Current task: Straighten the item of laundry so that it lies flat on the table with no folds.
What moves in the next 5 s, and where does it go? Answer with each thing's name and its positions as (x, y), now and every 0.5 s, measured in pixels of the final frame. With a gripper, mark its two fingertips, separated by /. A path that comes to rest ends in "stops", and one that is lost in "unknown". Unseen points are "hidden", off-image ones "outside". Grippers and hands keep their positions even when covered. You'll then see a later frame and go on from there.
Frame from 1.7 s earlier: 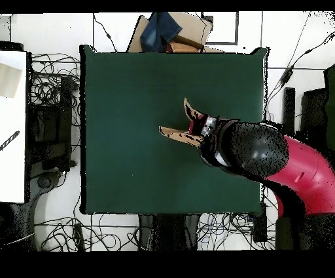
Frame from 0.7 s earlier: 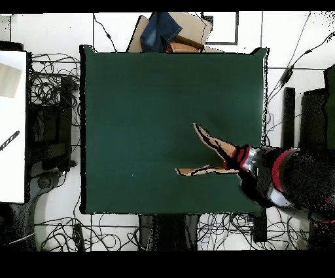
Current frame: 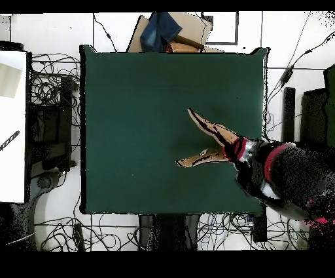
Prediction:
orange towel: (210, 145) (205, 130) (198, 137) (195, 140) (194, 140) (192, 137) (188, 133) (170, 132) (170, 131) (154, 136) (149, 147)
gripper: (242, 145)/(242, 145) (229, 130)/(229, 130) (217, 134)/(217, 134) (209, 138)/(209, 138) (208, 137)/(208, 137) (197, 135)/(197, 135) (160, 133)/(160, 133) (138, 135)/(138, 135) (140, 132)/(140, 132) (147, 141)/(147, 141) (148, 152)/(148, 152)

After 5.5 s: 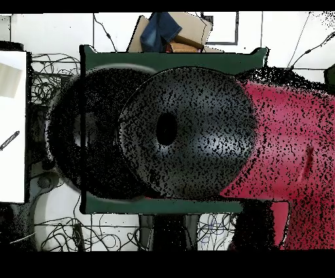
orange towel: hidden (147, 126) (152, 124) (155, 128) (170, 131) (177, 131) (183, 142) (187, 141) (188, 139) (189, 141) (186, 149)
gripper: (147, 139)/(147, 139) (154, 123)/(154, 123) (164, 123)/(164, 123) (173, 130)/(173, 130) (192, 135)/(192, 135) (199, 138)/(199, 138) (206, 146)/(206, 146) (210, 148)/(210, 148) (214, 148)/(214, 148) (215, 150)/(215, 150) (203, 160)/(203, 160)

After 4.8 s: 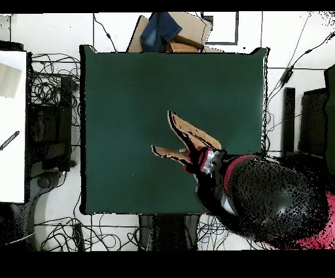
orange towel: (188, 145) (182, 155) (182, 154) (181, 157) (180, 158) (179, 158) (176, 157) (174, 157) hidden hidden hidden
gripper: (210, 154)/(210, 154) (197, 163)/(197, 163) (195, 162)/(195, 162) (193, 161)/(193, 161) (192, 162)/(192, 162) (178, 161)/(178, 161) (157, 151)/(157, 151) (148, 140)/(148, 140) (149, 133)/(149, 133) (156, 129)/(156, 129) (159, 128)/(159, 128)

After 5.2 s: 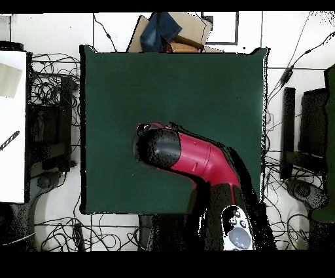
orange towel: hidden hidden (167, 147) (154, 141) (144, 138) (147, 135) (149, 133) (151, 133) (152, 132) (157, 131) (170, 123)
gripper: (159, 128)/(159, 128) (150, 127)/(150, 127) (133, 130)/(133, 130) (117, 135)/(117, 135) (114, 128)/(114, 128) (129, 112)/(129, 112) (136, 111)/(136, 111) (140, 112)/(140, 112) (148, 110)/(148, 110) (163, 110)/(163, 110) (181, 134)/(181, 134)

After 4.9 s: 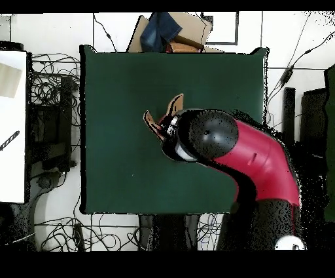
orange towel: (170, 122) (170, 129) (169, 132) (169, 136) (174, 135) (195, 132) (188, 130) (184, 132) (185, 129) stops
gripper: (177, 126)/(177, 126) (185, 139)/(185, 139) (184, 139)/(184, 139) (182, 143)/(182, 143) (196, 141)/(196, 141) (210, 140)/(210, 140) (207, 138)/(207, 138) (203, 137)/(203, 137) (205, 135)/(205, 135) (210, 134)/(210, 134) (208, 133)/(208, 133)

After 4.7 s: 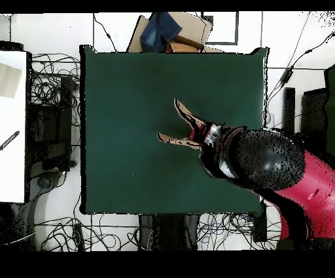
orange towel: (187, 128) (185, 128) (181, 127) (171, 123) (167, 120) (168, 117) (169, 116) (167, 117) (162, 119) (156, 122) (151, 125)
gripper: (211, 134)/(211, 134) (207, 132)/(207, 132) (200, 130)/(200, 130) (175, 122)/(175, 122) (154, 113)/(154, 113) (157, 104)/(157, 104) (158, 104)/(158, 104) (157, 106)/(157, 106) (145, 111)/(145, 111) (134, 117)/(134, 117) (125, 122)/(125, 122)

